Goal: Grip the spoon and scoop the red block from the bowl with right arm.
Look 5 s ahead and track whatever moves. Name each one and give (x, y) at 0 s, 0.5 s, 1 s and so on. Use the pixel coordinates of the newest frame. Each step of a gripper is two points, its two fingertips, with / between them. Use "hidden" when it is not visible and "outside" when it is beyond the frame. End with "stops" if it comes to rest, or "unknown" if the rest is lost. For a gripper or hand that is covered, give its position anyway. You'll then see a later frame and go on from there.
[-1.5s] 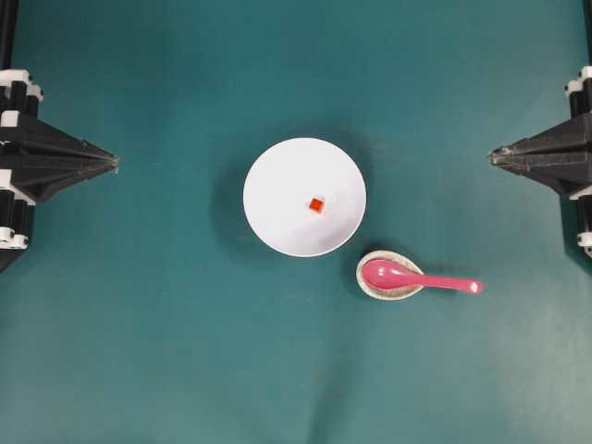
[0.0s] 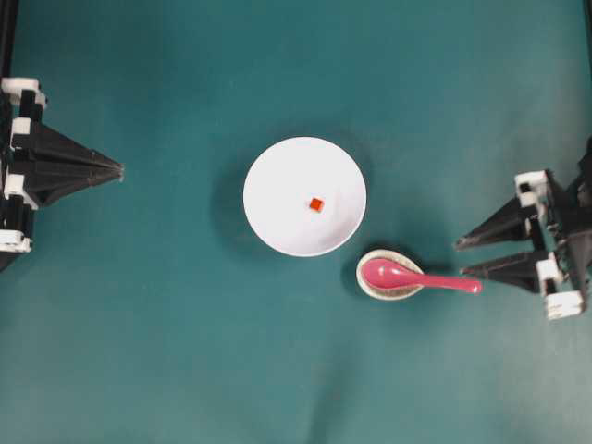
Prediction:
pink spoon: (414, 278) (414, 278) (414, 278) (414, 278) (415, 276) (397, 256) (378, 237) (334, 195) (328, 180) (347, 199) (357, 205)
right gripper: (455, 245)/(461, 271) (448, 256)/(450, 282) (440, 267)/(440, 292) (439, 269)/(439, 292) (444, 269)/(441, 287) (430, 250)/(426, 269) (415, 231)/(411, 250) (375, 185)/(372, 203) (362, 168)/(359, 184) (375, 186)/(372, 201) (380, 192)/(378, 207)

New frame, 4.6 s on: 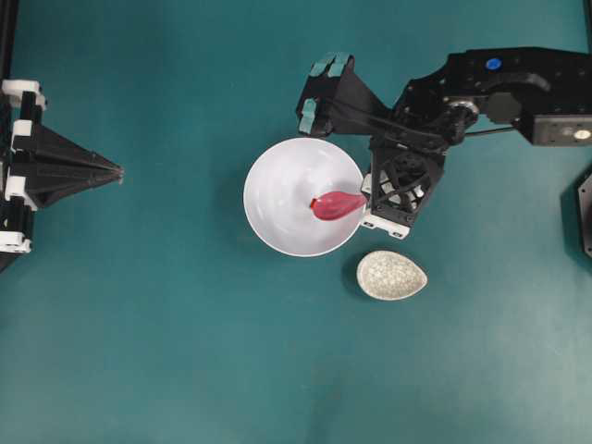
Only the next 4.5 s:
pink spoon: (352, 203) (359, 205) (349, 202) (320, 193) (303, 192) (306, 201) (314, 199) (321, 177) (327, 159) (329, 155)
red block: (316, 205) (316, 205) (308, 202) (276, 194) (268, 193) (270, 201) (279, 197) (290, 173) (297, 154) (299, 150)
left gripper: (123, 169)/(123, 177) (123, 169)/(123, 177) (122, 170)/(122, 178) (121, 171)/(121, 179) (121, 171)/(121, 179) (121, 171)/(121, 179) (120, 171)/(120, 179) (119, 171)/(119, 179) (113, 171)/(113, 179) (109, 170)/(109, 177)
right gripper: (377, 190)/(375, 204) (381, 192)/(378, 207) (370, 190)/(367, 204) (344, 183)/(341, 198) (330, 181)/(327, 196) (335, 189)/(332, 204) (344, 190)/(341, 205) (359, 169)/(354, 188) (370, 151)/(365, 172) (372, 148)/(367, 168)

